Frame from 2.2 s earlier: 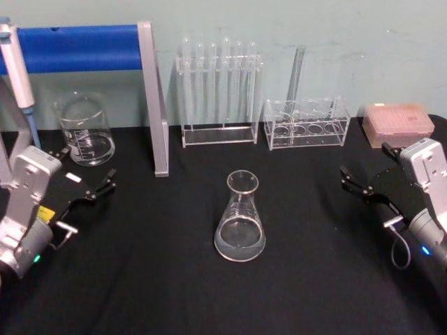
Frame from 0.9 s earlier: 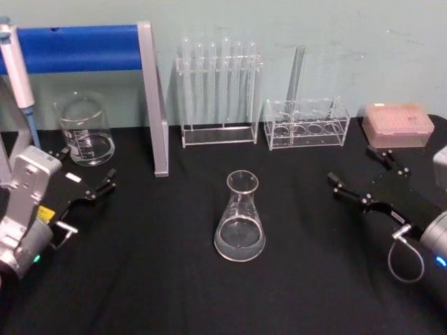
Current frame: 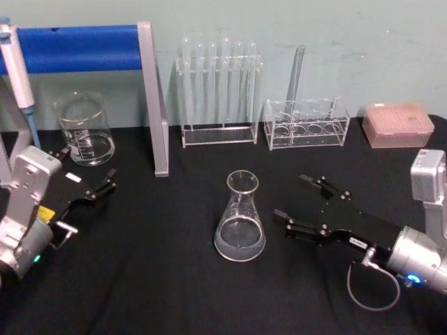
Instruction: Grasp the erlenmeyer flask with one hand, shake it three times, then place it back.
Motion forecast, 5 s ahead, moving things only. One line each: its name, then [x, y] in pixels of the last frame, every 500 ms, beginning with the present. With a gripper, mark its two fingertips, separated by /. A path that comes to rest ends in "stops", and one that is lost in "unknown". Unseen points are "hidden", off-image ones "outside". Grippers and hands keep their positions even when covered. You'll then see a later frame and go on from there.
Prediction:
glass erlenmeyer flask: [240, 221] [240, 221] [240, 221] [240, 221] [240, 221] [240, 220] [241, 220] [241, 219] [258, 193] [279, 161] [295, 136]
robot's right gripper: [280, 214]/[305, 181] [253, 214]/[275, 181] [242, 211]/[263, 178] [232, 208]/[254, 175] [230, 206]/[251, 174] [230, 206]/[252, 174] [232, 201]/[248, 178] [235, 197]/[245, 182] [240, 178]/[251, 164] [268, 111]/[285, 101] [299, 107]/[318, 101]

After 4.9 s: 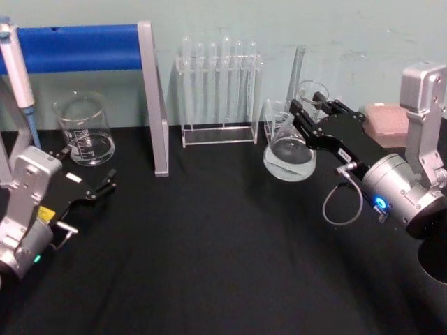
glass erlenmeyer flask: [296, 135] [264, 148] [214, 165] [227, 164] [284, 151] [280, 150] [221, 160] [258, 152] [304, 147] [277, 151] [210, 169]
robot's right gripper: [298, 106]/[317, 100] [273, 112]/[292, 104] [190, 147]/[206, 133] [235, 129]/[253, 118] [337, 113]/[358, 107] [286, 119]/[305, 111] [197, 140]/[213, 127] [253, 120]/[271, 110] [334, 117]/[354, 111] [272, 124]/[291, 115] [190, 148]/[206, 135]

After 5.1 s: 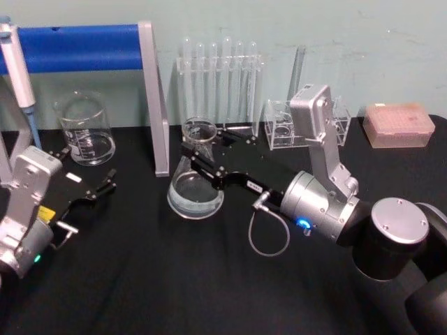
glass erlenmeyer flask: [196, 173] [283, 144] [323, 144] [267, 157] [246, 164] [239, 168] [233, 188] [231, 200] [230, 211] [228, 223] [229, 227]
robot's right gripper: [189, 147]/[205, 133] [283, 116]/[301, 108] [336, 115]/[356, 109] [263, 130]/[280, 120] [232, 138]/[248, 126] [235, 142]/[251, 129] [227, 164]/[241, 149] [222, 186]/[233, 170] [221, 198]/[231, 182] [221, 201]/[231, 185] [221, 206]/[231, 189]

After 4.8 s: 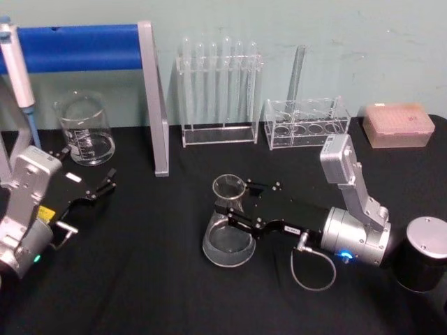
robot's right gripper: [221, 204]/[231, 187] [221, 207]/[231, 191] [223, 208]/[233, 192] [224, 207]/[235, 192] [224, 208]/[234, 192] [222, 212]/[236, 191] [219, 218]/[241, 184] [219, 219]/[242, 185] [235, 231]/[257, 196] [291, 209]/[321, 180] [314, 169]/[352, 152]

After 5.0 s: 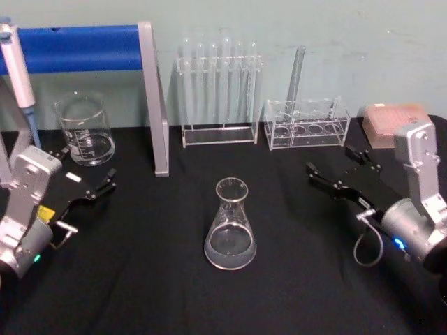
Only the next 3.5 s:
robot's right gripper: [313, 168]/[350, 152] [290, 172]/[325, 157] [286, 173]/[321, 158] stops

